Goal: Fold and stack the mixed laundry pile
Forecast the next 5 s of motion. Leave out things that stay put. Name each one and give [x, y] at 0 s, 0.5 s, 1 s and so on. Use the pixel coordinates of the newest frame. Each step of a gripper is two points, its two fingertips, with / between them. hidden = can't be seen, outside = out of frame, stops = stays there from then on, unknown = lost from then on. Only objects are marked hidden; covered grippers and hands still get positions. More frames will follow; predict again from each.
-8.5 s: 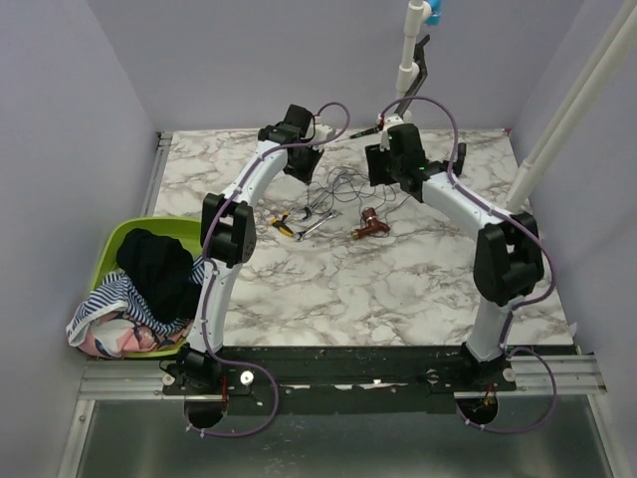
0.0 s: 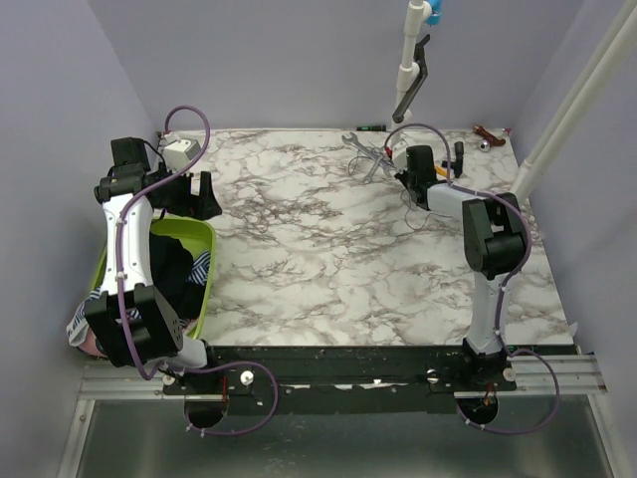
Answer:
blue and white striped tank top: [137, 301] [137, 301] [137, 301] [137, 301] [137, 301] [137, 301] [137, 301] [137, 301] [137, 301] [143, 292] [195, 261]
black garment: [161, 272] [161, 272] [161, 272] [161, 272] [161, 272] [161, 272] [161, 272] [161, 272] [161, 272] [164, 269] [173, 263]
robot's left gripper: [194, 202]/[221, 210] [194, 202]/[221, 210] [194, 202]/[221, 209] [194, 201]/[221, 208] [194, 201]/[221, 208] [194, 202]/[221, 209] [194, 203]/[221, 211] [178, 202]/[210, 213] [92, 258]/[138, 265] [99, 294]/[100, 295] [131, 172]/[132, 172]
robot's right gripper: [422, 182]/[422, 182] [476, 158]/[476, 158] [431, 189]/[463, 188] [399, 223]/[429, 227] [421, 207]/[421, 207] [473, 95]/[482, 97] [446, 143]/[477, 147] [401, 176]/[431, 174] [389, 210]/[415, 203] [389, 207]/[416, 199] [386, 207]/[411, 199]

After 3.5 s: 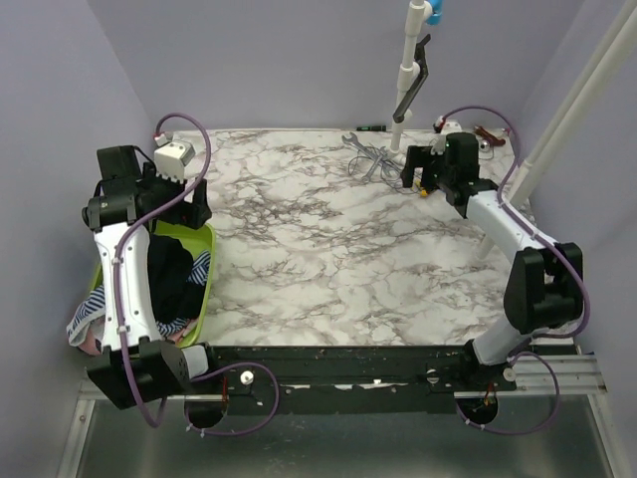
blue and white striped tank top: [137, 301] [137, 301] [143, 292] [195, 261] [302, 214] [318, 249] [309, 256] [307, 254] [307, 250] [325, 241] [362, 228]
black garment: [161, 272] [161, 272] [164, 269] [173, 263] [187, 259] [182, 256] stops
pink patterned garment: [129, 333] [129, 333] [129, 332] [130, 327] [135, 319] stops
robot's left gripper: [179, 202]/[211, 213] [93, 257]/[140, 264] [98, 295]/[100, 295] [128, 175]/[130, 175] [262, 122]/[263, 123] [256, 229]/[269, 243] [250, 251]/[261, 271] [251, 280]/[260, 300] [244, 268]/[256, 288] [250, 233]/[264, 255] [285, 287]/[288, 311]
robot's right gripper: [402, 175]/[433, 173] [389, 211]/[415, 204] [389, 207]/[416, 200] [386, 207]/[411, 199] [392, 204]/[418, 192] [361, 239]/[379, 218] [347, 282]/[353, 267] [357, 277]/[367, 262] [361, 261]/[362, 261] [364, 188]/[364, 188] [389, 189]/[389, 189]

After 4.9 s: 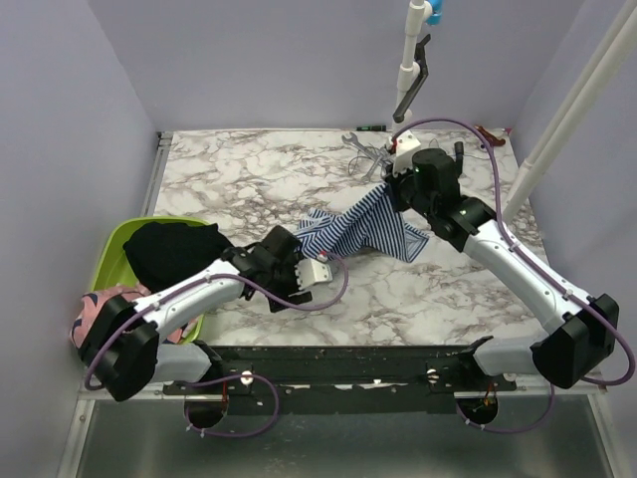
blue and white striped tank top: [362, 228] [363, 228] [350, 223] [355, 224] [355, 225] [354, 225] [355, 226] [356, 226] [350, 225] [339, 219] [305, 131]
robot's left gripper: [285, 279]/[290, 304] [276, 260]/[283, 282] [257, 205]/[272, 223] [250, 190]/[266, 209] [275, 227]/[280, 242] [261, 193]/[267, 206] [274, 204]/[279, 223] [274, 219]/[277, 232] [271, 205]/[273, 214] [266, 198]/[267, 198] [196, 73]/[197, 73]
robot's right gripper: [387, 188]/[387, 188] [396, 188]/[396, 188] [401, 188]/[401, 188] [401, 192]/[401, 192] [399, 194]/[399, 194] [399, 195]/[399, 195] [397, 195]/[397, 195] [397, 195]/[397, 195] [397, 195]/[397, 195] [398, 194]/[398, 194] [394, 69]/[394, 69]

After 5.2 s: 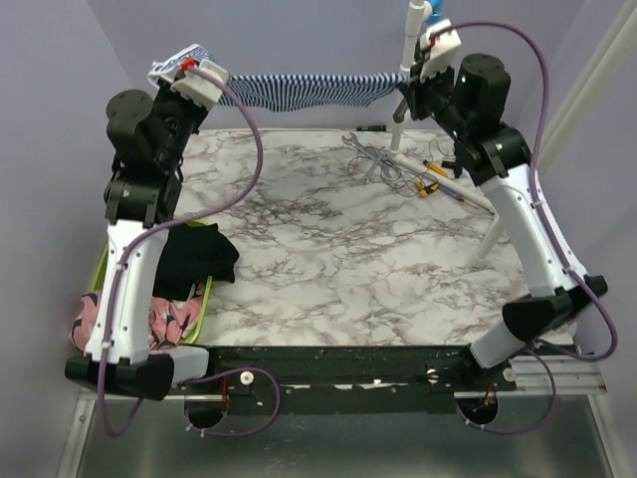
blue and white striped tank top: [289, 88] [325, 208] [341, 253] [348, 258] [345, 261] [341, 262] [341, 263] [341, 263] [341, 260] [339, 250] [339, 250]
robot's left gripper: [192, 80]/[192, 80] [240, 248]/[240, 249] [267, 297]/[267, 298] [254, 259]/[262, 278] [250, 274]/[250, 277] [230, 291]/[232, 299] [265, 269]/[269, 287] [284, 314]/[282, 335] [288, 311]/[288, 312] [287, 261]/[287, 261] [291, 254]/[291, 255]
robot's right gripper: [403, 86]/[403, 86] [399, 269]/[399, 269] [432, 303]/[432, 303] [456, 309]/[456, 309] [455, 308]/[455, 308] [441, 316]/[441, 316] [439, 318]/[439, 318] [439, 318]/[439, 318] [439, 316]/[439, 316] [429, 292]/[429, 292] [432, 267]/[432, 267]

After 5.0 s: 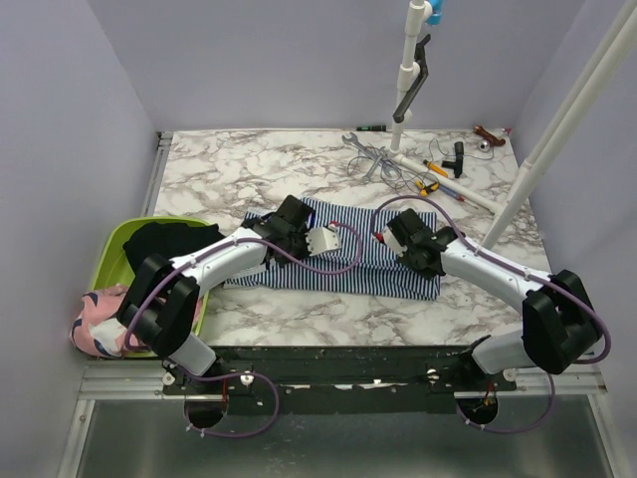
blue and white striped tank top: [339, 250] [339, 251] [342, 273] [342, 273] [343, 270] [346, 257] stops
robot's left gripper: [291, 254]/[291, 255] [288, 276]/[288, 276] [277, 318]/[277, 319] [277, 326]/[277, 327] [279, 324]/[279, 325] [293, 308]/[293, 309] [296, 309]/[296, 310] [296, 308]/[296, 309] [296, 309]/[296, 310] [296, 309]/[296, 310] [299, 289]/[300, 289]
robot's right gripper: [432, 267]/[432, 267] [427, 297]/[427, 297] [425, 355]/[425, 335] [409, 241]/[430, 238] [414, 227]/[422, 228] [407, 207]/[425, 208] [402, 247]/[416, 225] [423, 321]/[422, 298] [428, 324]/[425, 311] [432, 318]/[431, 317] [432, 288]/[432, 288]

